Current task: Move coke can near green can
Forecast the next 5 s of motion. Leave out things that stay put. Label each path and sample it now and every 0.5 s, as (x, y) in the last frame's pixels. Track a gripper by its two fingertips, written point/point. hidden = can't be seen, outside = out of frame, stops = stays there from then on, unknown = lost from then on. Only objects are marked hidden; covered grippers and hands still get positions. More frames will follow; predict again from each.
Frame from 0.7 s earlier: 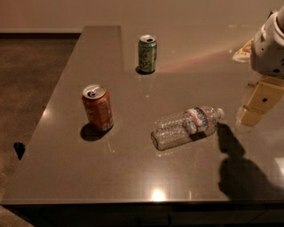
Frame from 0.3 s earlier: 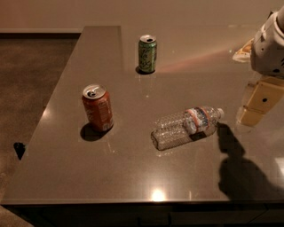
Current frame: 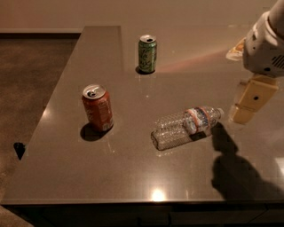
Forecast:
red coke can: (98, 108) (98, 108) (98, 108) (98, 108) (98, 108) (98, 108) (98, 108) (105, 98) (112, 88) (123, 75) (144, 54)
robot gripper: (235, 127)/(227, 57) (210, 128)/(202, 62) (178, 128)/(169, 67) (142, 126)/(133, 69) (118, 125)/(112, 70) (102, 123)/(100, 72) (95, 118)/(95, 77) (103, 104)/(103, 71) (111, 90)/(112, 66) (123, 73)/(124, 55) (142, 52)/(143, 35)

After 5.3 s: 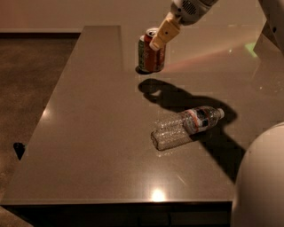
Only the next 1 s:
red coke can: (154, 50) (162, 52) (166, 59)
robot gripper: (154, 48)/(154, 32) (161, 50)/(162, 35) (165, 56)/(166, 42)

